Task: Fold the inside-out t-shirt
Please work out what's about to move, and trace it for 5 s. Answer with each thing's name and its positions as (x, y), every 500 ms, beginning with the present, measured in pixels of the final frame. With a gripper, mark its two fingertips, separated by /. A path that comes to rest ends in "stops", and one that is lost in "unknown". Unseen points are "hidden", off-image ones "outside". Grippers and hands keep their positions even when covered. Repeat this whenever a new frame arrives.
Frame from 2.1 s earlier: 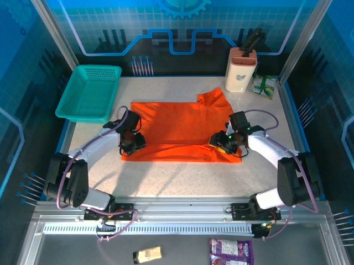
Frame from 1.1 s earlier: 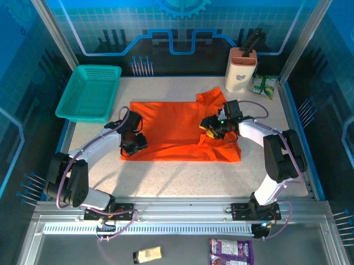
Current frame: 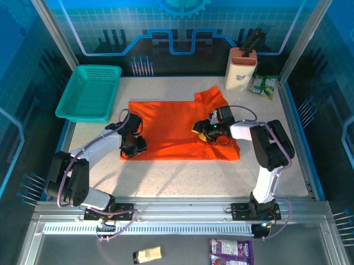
orange t-shirt: (183, 128) (183, 129) (183, 129) (184, 129) (184, 130) (184, 130) (185, 132) (186, 135) (187, 138) (187, 141) (188, 144)
robot's left gripper: (140, 152)/(144, 151) (139, 152)/(143, 151) (135, 157)/(137, 156) (135, 158)/(136, 157) (137, 155)/(139, 154) (135, 154)/(137, 153) (135, 163)/(137, 161) (135, 152)/(137, 150) (133, 158)/(135, 156) (133, 158)/(135, 156) (133, 117)/(138, 116)
robot's right gripper: (193, 131)/(198, 136) (207, 125)/(213, 131) (224, 146)/(232, 153) (230, 148)/(236, 155) (231, 142)/(238, 149) (222, 138)/(229, 145) (228, 144)/(235, 152) (223, 140)/(230, 147) (224, 147)/(232, 154) (227, 151)/(235, 159) (230, 125)/(238, 130)

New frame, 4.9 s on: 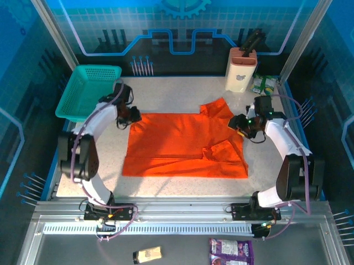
robot's left gripper: (134, 122)/(138, 120) (129, 115)/(133, 114) (131, 118)/(134, 117) (131, 116)/(134, 116) (132, 116)/(133, 116) stops
robot's right gripper: (230, 126)/(238, 132) (229, 126)/(237, 131) (229, 125)/(238, 130) (229, 126)/(237, 131) (229, 127)/(237, 132) (225, 113)/(233, 114) (222, 102)/(227, 101) (220, 101)/(222, 101) (221, 99)/(221, 99) (221, 99)/(222, 99) (224, 95)/(224, 95)

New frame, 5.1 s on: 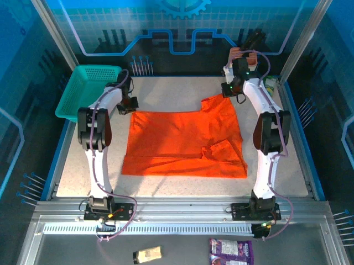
orange t-shirt: (188, 142) (187, 141) (185, 150) (185, 152) stops
robot's left gripper: (132, 112)/(132, 111) (128, 113)/(128, 113) (126, 128)/(126, 128) (126, 137)/(126, 137) (125, 145)/(126, 145) (121, 145)/(126, 142) (138, 147)/(140, 146) (138, 149)/(140, 148) (146, 141)/(149, 140) (182, 145)/(186, 144) (190, 148)/(195, 148)
robot's right gripper: (225, 93)/(225, 93) (229, 103)/(230, 103) (232, 126)/(233, 126) (234, 142)/(234, 142) (237, 152)/(237, 152) (235, 152)/(242, 155) (215, 142)/(222, 144) (202, 145)/(211, 146) (201, 158)/(209, 158) (210, 151)/(218, 153) (209, 166)/(217, 167)

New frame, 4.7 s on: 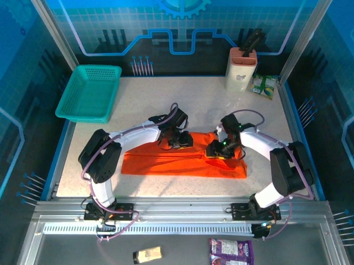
robot's left gripper: (187, 146)/(191, 146) (200, 149)/(203, 148) (211, 159)/(212, 159) (210, 162)/(211, 162) (204, 154)/(206, 154) (171, 149)/(173, 148) (150, 145)/(152, 144) (144, 152)/(146, 150) (145, 148)/(147, 147) stops
robot's right gripper: (208, 156)/(216, 157) (218, 156)/(226, 159) (226, 138)/(232, 142) (234, 140)/(239, 145) (214, 127)/(219, 131) (217, 126)/(223, 131) (213, 135)/(218, 140) (218, 155)/(224, 161) (228, 144)/(235, 148) (237, 151)/(245, 153) (237, 155)/(244, 157)

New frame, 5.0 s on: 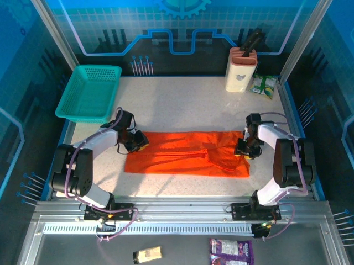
orange t-shirt: (188, 153) (188, 153) (188, 153) (188, 153) (190, 152) (215, 149) (207, 149) (199, 150) (191, 151) (187, 151) (185, 151)
robot's left gripper: (145, 146)/(148, 144) (145, 146)/(148, 144) (145, 145)/(147, 144) (145, 145)/(147, 143) (144, 146)/(147, 144) (144, 147)/(145, 146) (153, 152)/(153, 152) (157, 153)/(157, 153) (158, 153)/(158, 153) (159, 153)/(159, 153) (155, 155)/(156, 155)
robot's right gripper: (237, 155)/(244, 157) (238, 151)/(247, 153) (238, 153)/(245, 156) (239, 155)/(242, 156) (243, 152)/(243, 152) (262, 138)/(263, 139) (245, 140)/(245, 140) (218, 141)/(219, 141) (182, 143)/(182, 143) (165, 146)/(165, 146) (156, 141)/(164, 141)

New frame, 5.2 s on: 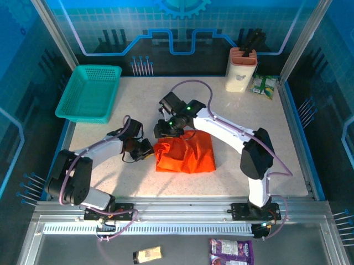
robot's left gripper: (151, 154)/(153, 154) (160, 143)/(164, 141) (166, 143)/(170, 142) (161, 134)/(163, 132) (158, 125)/(164, 121) (163, 145)/(170, 141) (152, 158)/(159, 154) (155, 167)/(157, 166) (162, 153)/(162, 153) (149, 129)/(151, 128) (164, 127)/(171, 126)
robot's right gripper: (157, 137)/(165, 137) (178, 157)/(183, 156) (182, 155)/(188, 155) (185, 154)/(190, 154) (192, 147)/(197, 148) (194, 138)/(198, 139) (208, 160)/(212, 162) (201, 150)/(205, 151) (205, 171)/(209, 172) (198, 145)/(202, 145) (201, 131)/(207, 131)

